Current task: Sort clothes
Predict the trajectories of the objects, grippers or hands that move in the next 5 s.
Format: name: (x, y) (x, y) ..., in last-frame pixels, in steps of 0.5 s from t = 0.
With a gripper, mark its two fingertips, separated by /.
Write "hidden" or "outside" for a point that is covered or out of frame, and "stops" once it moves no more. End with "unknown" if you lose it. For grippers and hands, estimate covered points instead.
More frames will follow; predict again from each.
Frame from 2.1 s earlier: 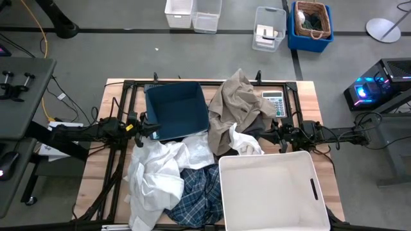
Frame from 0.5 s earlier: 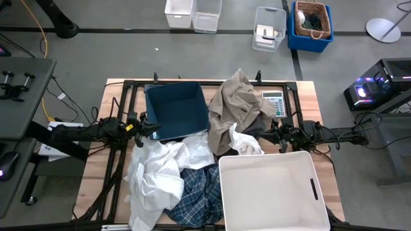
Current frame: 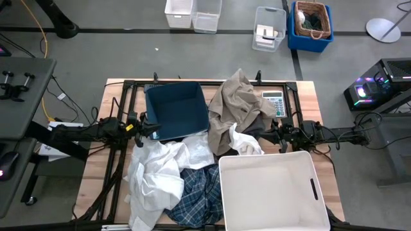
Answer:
right gripper: (259, 133)/(259, 135) (259, 133)/(259, 135) (259, 133)/(259, 135) (259, 133)/(259, 135) (259, 133)/(259, 135) (259, 133)/(259, 135) (259, 133)/(259, 135) (269, 116)/(268, 118) (260, 104)/(260, 107) (242, 102)/(242, 110) (222, 103)/(223, 117)

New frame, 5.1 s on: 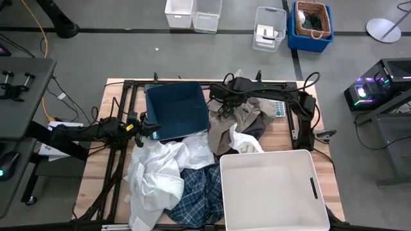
beige garment: (237, 109) (237, 109) (237, 110) (235, 108) (254, 139) (288, 188) (263, 175) (261, 177) (255, 182) stops
right gripper: (222, 101)/(222, 117) (217, 108)/(217, 126) (222, 125)/(222, 130) (226, 108)/(227, 112) (274, 119)/(274, 122) (307, 160)/(308, 164) (283, 191)/(284, 194) (269, 216)/(272, 219) (260, 177)/(267, 186) (255, 124)/(258, 136) (248, 137)/(252, 144)

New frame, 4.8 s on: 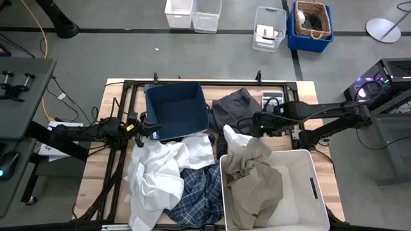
beige garment: (254, 183) (254, 183) (253, 184) (253, 184) (253, 184) (253, 186) (254, 189) (254, 192) (254, 195) stops
right gripper: (250, 130)/(254, 139) (246, 146)/(249, 151) (244, 157)/(247, 160) (247, 145)/(251, 151) (249, 133)/(255, 143) (252, 148)/(257, 156) (256, 170)/(259, 175) (259, 191)/(261, 194) (266, 205)/(275, 212) (256, 168)/(264, 180) (242, 121)/(246, 137)

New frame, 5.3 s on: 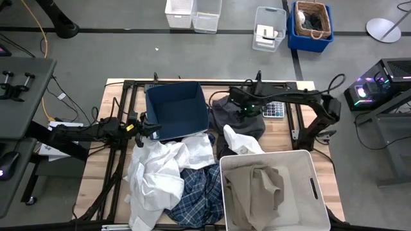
dark gray garment: (238, 118) (238, 118) (229, 105) (209, 79) (184, 68) (162, 65) (158, 93) (166, 107) (170, 110) (174, 114) (175, 115)
right gripper: (238, 107)/(240, 122) (234, 112)/(234, 128) (228, 104)/(228, 108) (213, 73)/(213, 76) (189, 65)/(189, 68) (169, 60)/(168, 63) (164, 69)/(164, 73) (180, 86)/(179, 90) (186, 92)/(184, 101) (191, 98)/(188, 112) (207, 116)/(209, 132)

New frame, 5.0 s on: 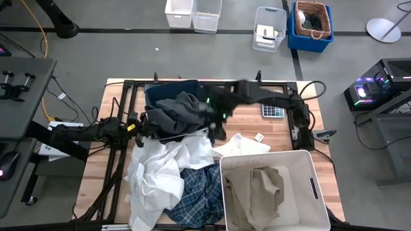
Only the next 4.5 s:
blue plaid garment: (196, 194) (196, 194) (196, 194) (196, 194) (196, 194) (196, 194) (197, 194) (194, 190) (183, 182) (171, 153)
right gripper: (207, 116)/(209, 132) (201, 169)/(207, 184) (202, 188)/(209, 203) (195, 186)/(202, 201) (189, 185)/(195, 200) (191, 186)/(197, 201) (198, 190)/(203, 200) (198, 184)/(200, 187) (188, 161)/(189, 164) (183, 117)/(184, 121)

